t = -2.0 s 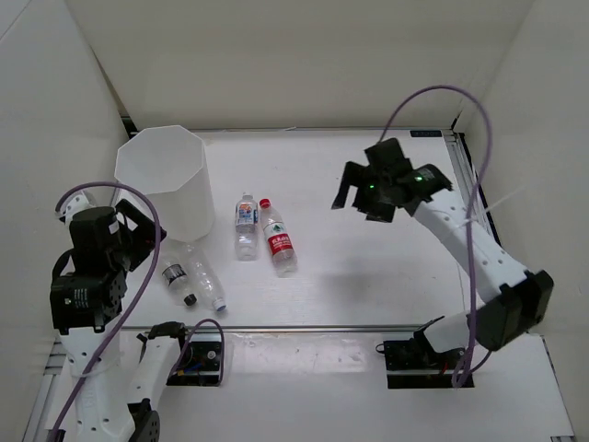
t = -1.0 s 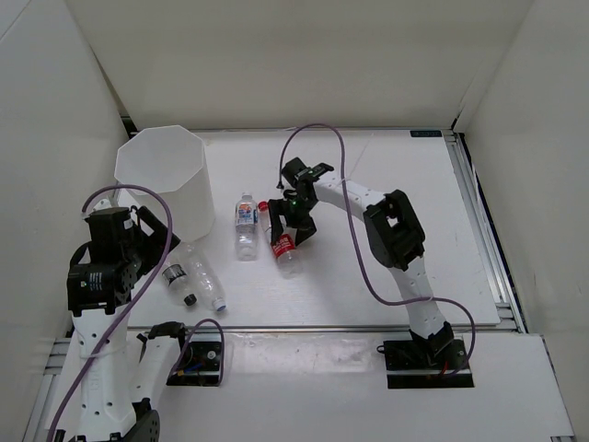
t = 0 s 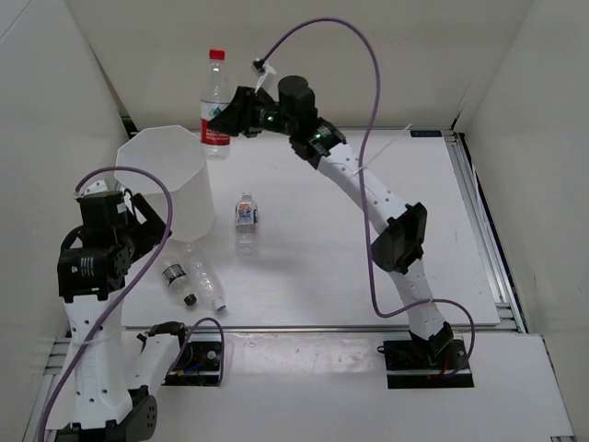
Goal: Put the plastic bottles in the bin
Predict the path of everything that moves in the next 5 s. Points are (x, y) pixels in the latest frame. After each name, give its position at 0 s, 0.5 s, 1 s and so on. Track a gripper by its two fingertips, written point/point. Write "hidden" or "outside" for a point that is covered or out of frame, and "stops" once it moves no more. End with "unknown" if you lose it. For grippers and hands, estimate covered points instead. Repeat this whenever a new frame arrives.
red-label plastic bottle: (215, 107) (180, 110) (180, 185) hidden hidden hidden hidden hidden hidden hidden hidden
blue-label plastic bottle: (246, 227) (246, 227) (246, 227) (246, 227) (246, 227) (239, 227) (237, 227) (237, 227) (237, 228) (238, 227) (253, 173)
robot's left gripper: (130, 250)/(163, 229) (132, 235)/(169, 220) (123, 235)/(161, 219) (132, 257)/(164, 235) (136, 263)/(166, 239) (130, 253)/(161, 229) (128, 254)/(159, 230) (127, 256)/(158, 232) (124, 257)/(157, 234) stops
robot's right gripper: (207, 125)/(219, 124) (165, 134)/(178, 127) (170, 156)/(195, 143) (273, 128)/(304, 123) (253, 212)/(277, 216) (230, 213)/(252, 220) (233, 219)/(253, 226) (233, 220)/(255, 228) (224, 227)/(248, 235) (231, 229)/(249, 236) (245, 181)/(261, 191)

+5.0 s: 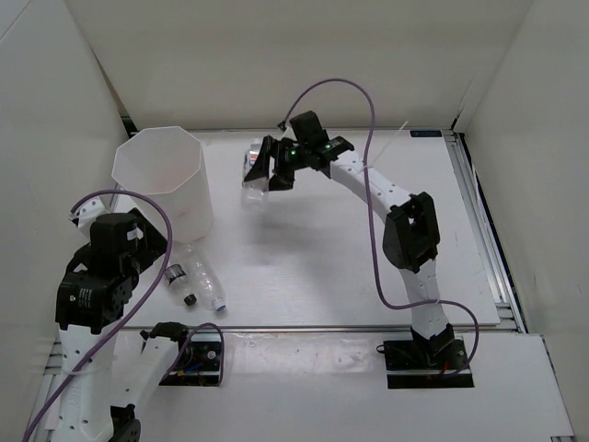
blue-label plastic bottle: (255, 175) (210, 124) (174, 135) (170, 194) hidden hidden hidden hidden hidden hidden hidden
black-label plastic bottle: (177, 279) (177, 279) (177, 279) (177, 279) (177, 279) (178, 279) (172, 257) (149, 183) (147, 139) hidden (164, 184)
clear unlabeled plastic bottle: (204, 276) (204, 276) (204, 276) (204, 276) (204, 276) (249, 262) (298, 256) (342, 255) (357, 261) (350, 263) (328, 210)
robot's left gripper: (126, 262)/(157, 238) (122, 244)/(156, 223) (127, 229)/(165, 215) (139, 248)/(173, 229) (169, 292)/(192, 268) (171, 303)/(192, 281) (175, 292)/(190, 275) (159, 234)/(175, 214) (153, 166)/(175, 151) (147, 172)/(171, 154) (137, 182)/(165, 159)
robot's right gripper: (245, 181)/(261, 190) (204, 118)/(215, 123) (149, 150)/(165, 135) (189, 100)/(221, 82) (259, 116)/(293, 100) (269, 138)/(301, 123) (297, 140)/(331, 134) (336, 205)/(367, 211) (337, 252)/(367, 256) (335, 260)/(360, 264) (319, 222)/(335, 226)

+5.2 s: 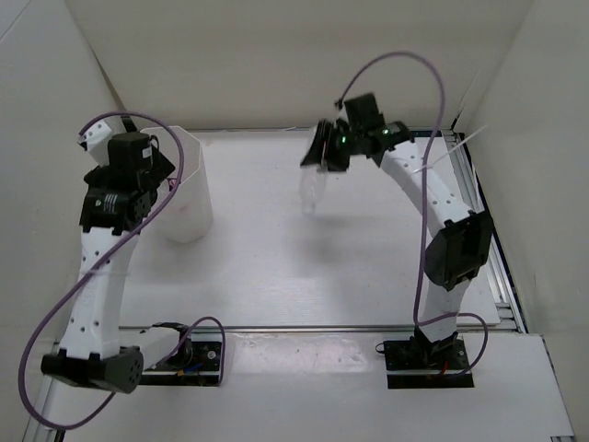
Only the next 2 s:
clear unlabeled plastic bottle: (314, 175) (244, 124) (183, 140) (182, 128) (166, 175)
robot's left gripper: (127, 189)/(155, 164) (99, 229)/(128, 198) (94, 233)/(130, 207) (94, 235)/(133, 212) (108, 249)/(139, 222)
robot's right gripper: (301, 167)/(316, 172) (204, 137)/(216, 137) (169, 132)/(182, 126) (163, 124)/(184, 115) (246, 88)/(278, 88)

